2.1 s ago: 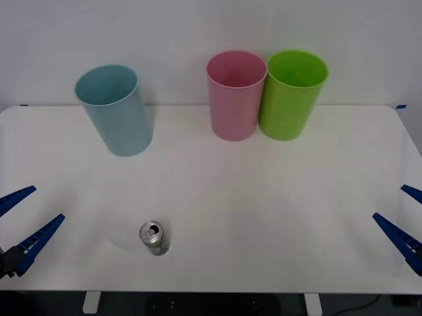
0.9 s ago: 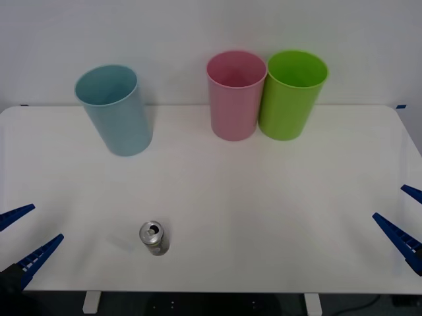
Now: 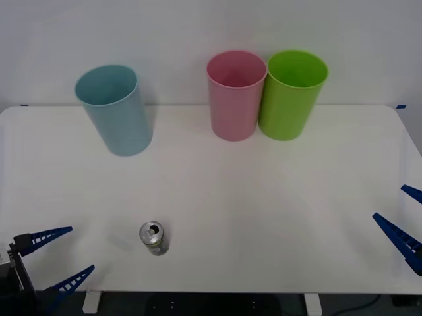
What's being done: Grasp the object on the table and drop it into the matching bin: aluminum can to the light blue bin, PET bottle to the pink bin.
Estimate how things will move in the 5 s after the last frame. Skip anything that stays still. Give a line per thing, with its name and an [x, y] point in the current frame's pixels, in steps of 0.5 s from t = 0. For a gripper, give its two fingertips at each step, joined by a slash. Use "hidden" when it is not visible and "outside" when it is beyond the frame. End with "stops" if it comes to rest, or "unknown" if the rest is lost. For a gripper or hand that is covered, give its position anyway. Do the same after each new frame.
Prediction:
black aluminum can: [154, 238] [154, 238] [154, 238] [154, 238] [154, 238] [154, 238] [151, 234] [147, 231] [129, 215] [110, 200] [88, 176]
robot's left gripper: [91, 264]/[70, 229] [117, 265]/[98, 230] [139, 262]/[118, 227] [153, 254]/[131, 222] [164, 247]/[143, 216] [172, 244]/[152, 214] [166, 233]/[158, 222] [158, 226]/[157, 224] [140, 208]/[139, 206] [122, 193]/[120, 191] [99, 166]/[97, 165]

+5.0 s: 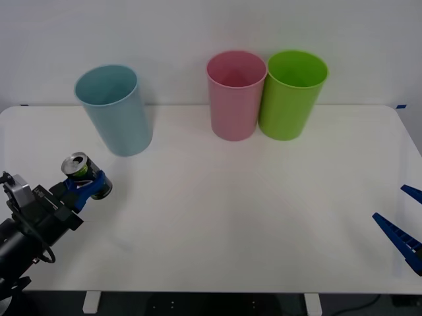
black aluminum can: [88, 176] [59, 129] [41, 86] [44, 62] [64, 54] [84, 46] [105, 73] [117, 103] hidden hidden hidden
robot's left gripper: [99, 166]/[97, 165] [67, 117]/[65, 116] [50, 75]/[48, 75] [50, 48]/[47, 48] [75, 42]/[73, 42] [97, 38]/[95, 37] [105, 38]/[91, 35] [117, 44]/[81, 37] [108, 55]/[73, 49] [89, 88]/[56, 78] [66, 120]/[32, 105]

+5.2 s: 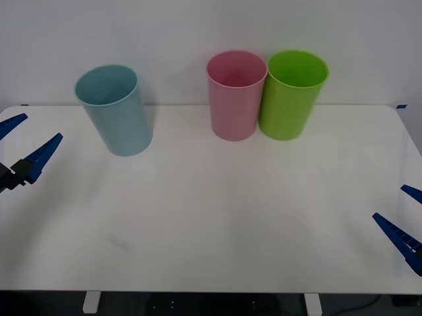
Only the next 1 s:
robot's left gripper: [55, 136]/[22, 118] [30, 173]/outside [21, 203]/outside

